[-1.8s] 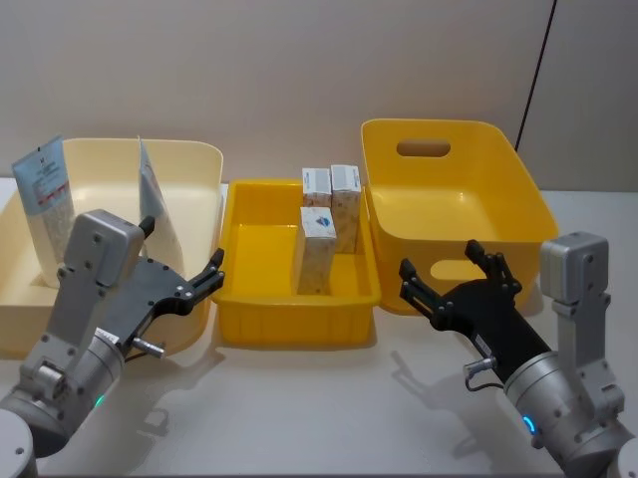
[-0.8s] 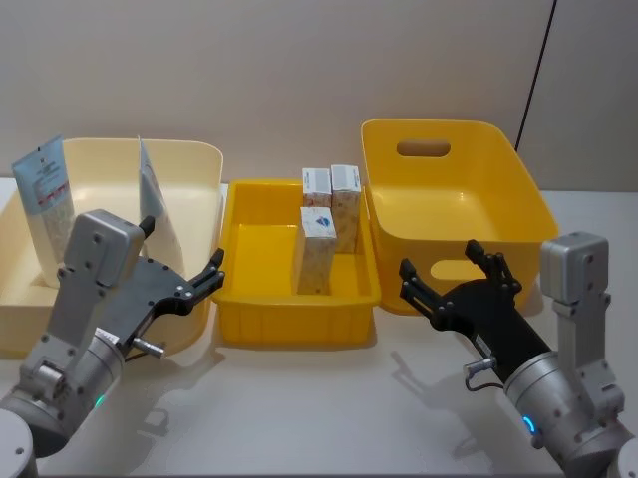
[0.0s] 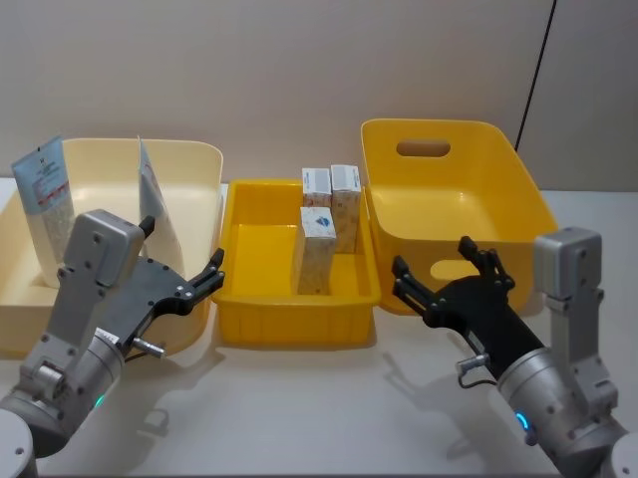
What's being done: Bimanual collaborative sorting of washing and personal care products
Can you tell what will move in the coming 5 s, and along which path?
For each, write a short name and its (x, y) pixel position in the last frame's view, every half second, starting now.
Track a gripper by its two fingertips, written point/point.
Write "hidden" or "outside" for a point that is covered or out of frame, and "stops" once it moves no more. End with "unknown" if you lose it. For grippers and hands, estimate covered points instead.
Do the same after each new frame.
white carton with blue logo: (315, 251) (315, 251) (315, 251) (315, 251) (315, 251) (315, 251) (315, 251) (307, 250) (302, 249) (299, 243) (294, 207)
robot's right gripper: (400, 259)/(465, 239) (345, 250)/(412, 226) (312, 262)/(378, 240) (287, 260)/(351, 240) (278, 251)/(341, 233) (278, 241)/(341, 229) (277, 244)/(339, 236) (281, 245)/(327, 240) (289, 245)/(317, 242) (288, 244)/(316, 241) (279, 205)/(308, 200)

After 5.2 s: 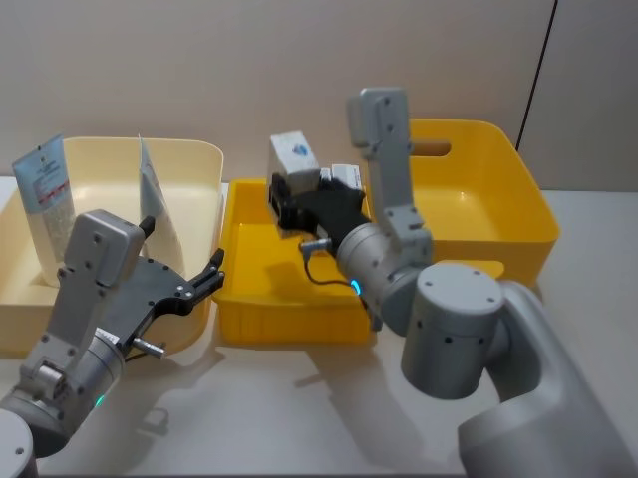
white carton with blue logo: (292, 185) (356, 113) (441, 105) (443, 177) (446, 250) (447, 265) stops
robot's left gripper: (149, 222)/(214, 255) (149, 222)/(214, 255) (149, 222)/(214, 255) (149, 222)/(214, 255) (149, 222)/(214, 255) (149, 222)/(214, 255) (149, 222)/(214, 255) (147, 201)/(212, 236) (138, 177)/(203, 212) (123, 168)/(190, 200) (120, 172)/(185, 201)
robot's right gripper: (281, 177)/(311, 172) (344, 105)/(376, 102) (428, 97)/(460, 97) (489, 138)/(526, 141) (497, 154)/(562, 162) (508, 141)/(575, 150) (543, 87)/(615, 101) (577, 48)/outside (589, 36)/outside (592, 33)/outside (593, 31)/outside

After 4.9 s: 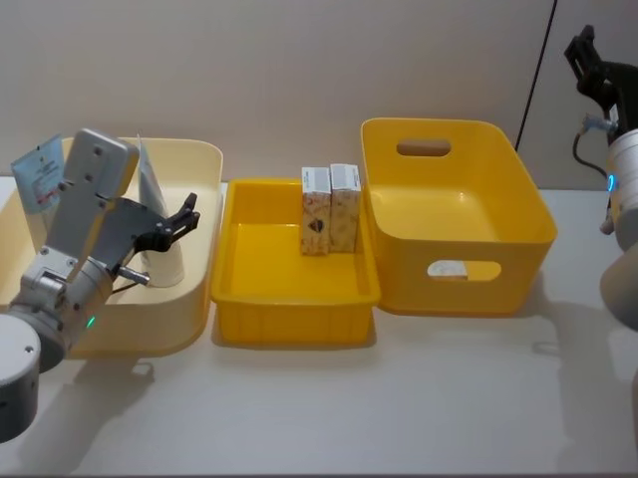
blue and white tube: (157, 217) (157, 217) (157, 217) (156, 217) (155, 217) (150, 217) (146, 216) (145, 214) (143, 206) (147, 167) (166, 104)
robot's left gripper: (121, 170)/(187, 200) (105, 173)/(170, 199) (108, 174)/(170, 198) (115, 171)/(175, 195) (122, 171)/(171, 190) (134, 176)/(157, 185) (138, 179)/(151, 184) (139, 179)/(151, 184) (138, 174)/(150, 180) (141, 122)/(154, 128) (158, 66)/(171, 72)

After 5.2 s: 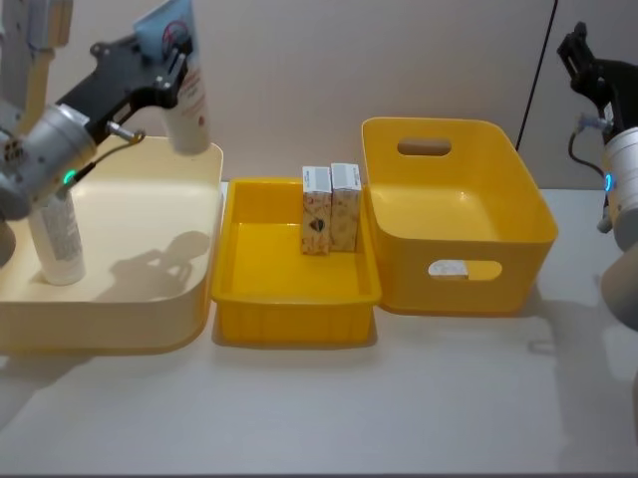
blue and white tube: (176, 78) (194, 63) (211, 49) (225, 39) (225, 51) (226, 63) (227, 76) (228, 88) (231, 99) (240, 100) (211, 93)
robot's left gripper: (173, 30)/(186, 37) outside outside outside outside/(236, 3) (215, 11)/(228, 19) (225, 42)/(237, 51) (227, 53)/(238, 61) (229, 58)/(241, 66) (239, 59)/(251, 67) (205, 51)/(217, 59)
robot's right gripper: (584, 28)/outside (540, 24)/(615, 33) (499, 33)/(571, 33) (463, 63)/(532, 57) (397, 117)/(461, 95) (357, 149)/(418, 119) (304, 121)/(371, 97) (251, 126)/(320, 103) (244, 124)/(312, 100) (224, 126)/(283, 93) (258, 141)/(309, 108)

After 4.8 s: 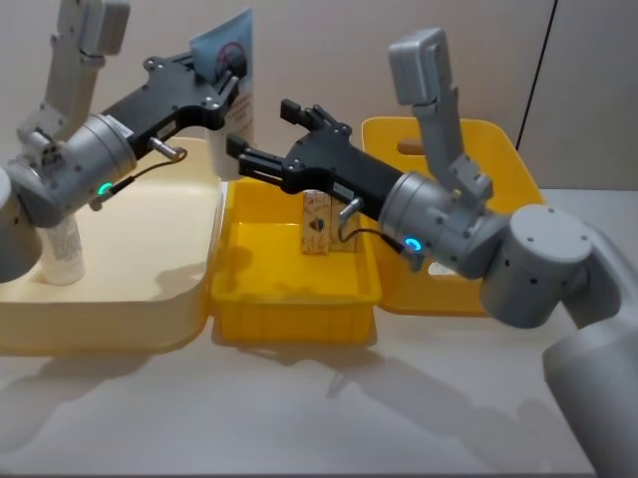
blue and white tube: (227, 97) (187, 87) (207, 76) (229, 72) (242, 71) (248, 73) stops
robot's left gripper: (225, 55)/(237, 63) (185, 43)/(198, 51) (208, 31)/(220, 40) (233, 26)/(244, 35) (241, 23)/(253, 31) (248, 24)/(260, 33) stops
robot's right gripper: (232, 139)/(285, 104) (287, 142)/(338, 110) (272, 141)/(322, 107) (250, 143)/(301, 109) (233, 132)/(286, 98) (215, 121)/(270, 85) (214, 115)/(268, 75) (221, 105)/(258, 77) (223, 102)/(256, 78) stops

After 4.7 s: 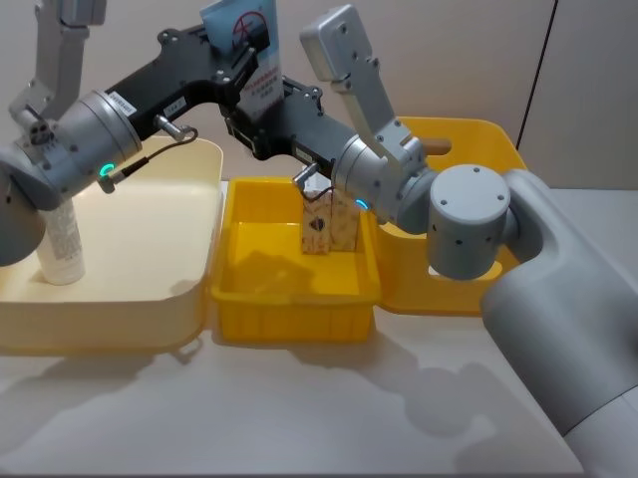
blue and white tube: (250, 74) (252, 72) (254, 70) (272, 67) (354, 57) (436, 47) (440, 64) (447, 72) (462, 157) (477, 243) (478, 242)
robot's left gripper: (249, 25)/(261, 33) (249, 25)/(261, 33) (241, 16)/(274, 39) (229, 9)/(285, 48) stops
robot's right gripper: (226, 100)/(254, 79) (226, 100)/(254, 79) (226, 100)/(254, 79) (238, 93)/(266, 72) (320, 67)/(350, 49) (405, 60)/(437, 47) (406, 88)/(437, 78) (422, 93)/(453, 84) (420, 95)/(475, 79) (421, 96)/(480, 78) (422, 96)/(481, 79)

